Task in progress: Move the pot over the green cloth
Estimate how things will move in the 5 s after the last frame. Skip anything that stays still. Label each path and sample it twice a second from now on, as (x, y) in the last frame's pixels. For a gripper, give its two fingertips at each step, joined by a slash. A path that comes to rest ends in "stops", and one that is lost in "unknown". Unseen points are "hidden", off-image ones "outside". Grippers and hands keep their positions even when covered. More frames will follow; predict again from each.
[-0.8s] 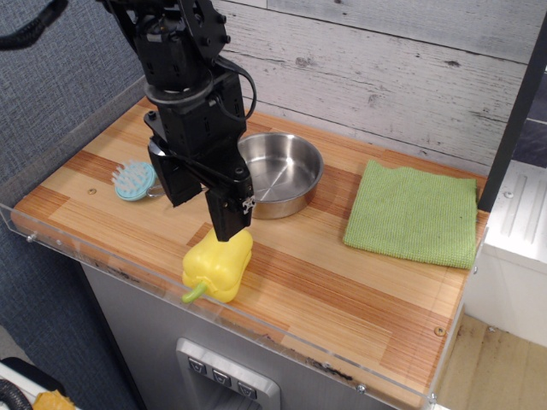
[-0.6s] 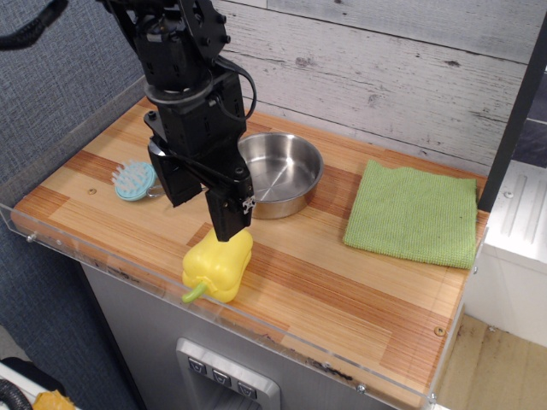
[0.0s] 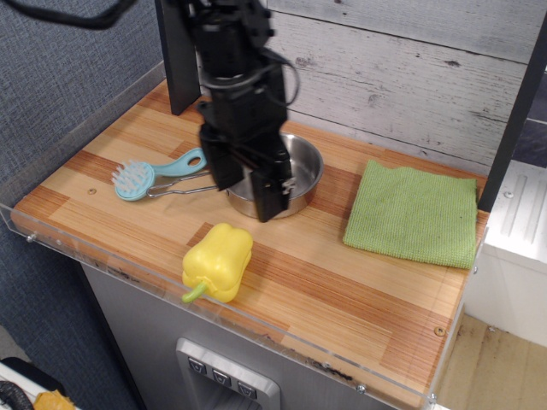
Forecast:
silver pot with wire handle: (268, 176) (268, 176) (268, 176) (262, 174) (235, 165) (245, 138) (282, 124) (352, 135) (377, 173) (392, 189) (400, 193)
black robot gripper: (226, 185)/(269, 218) (253, 172)/(293, 205) (266, 189)/(308, 224) (281, 201)/(297, 215) (256, 188)/(268, 198) (270, 159)/(283, 169) (311, 145)/(324, 155) (383, 162)/(396, 172) (402, 206)/(415, 217) (413, 224)/(425, 236) (416, 225)/(432, 238)

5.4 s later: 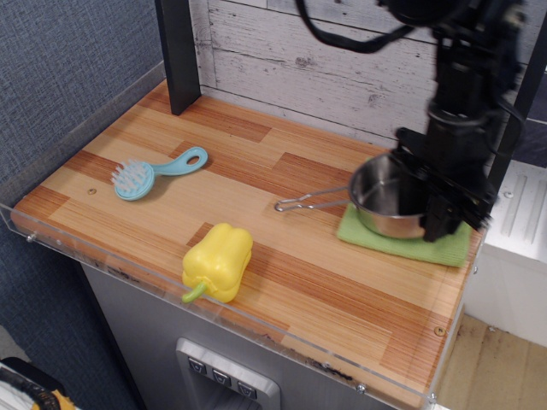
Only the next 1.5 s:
black robot gripper: (415, 224)/(434, 239) (345, 177)/(394, 201) (278, 155)/(330, 180) (210, 134)/(267, 160)

